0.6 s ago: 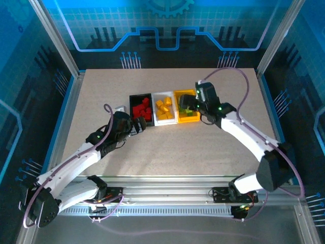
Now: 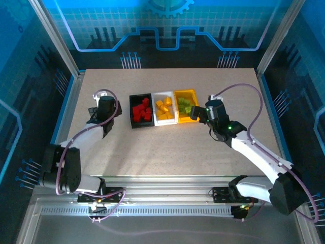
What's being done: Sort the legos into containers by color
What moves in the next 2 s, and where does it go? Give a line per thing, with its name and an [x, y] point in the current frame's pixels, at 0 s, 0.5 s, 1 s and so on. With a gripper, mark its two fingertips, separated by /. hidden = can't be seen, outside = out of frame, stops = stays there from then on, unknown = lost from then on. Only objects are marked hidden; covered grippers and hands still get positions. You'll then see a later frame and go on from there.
robot's left gripper: [96, 109]/[114, 104] [102, 116]/[119, 114] [103, 113]/[120, 111] stops
robot's right gripper: [196, 109]/[214, 112] [203, 108]/[221, 112] [217, 110]/[235, 113] [213, 118]/[230, 118] [212, 116]/[229, 115]

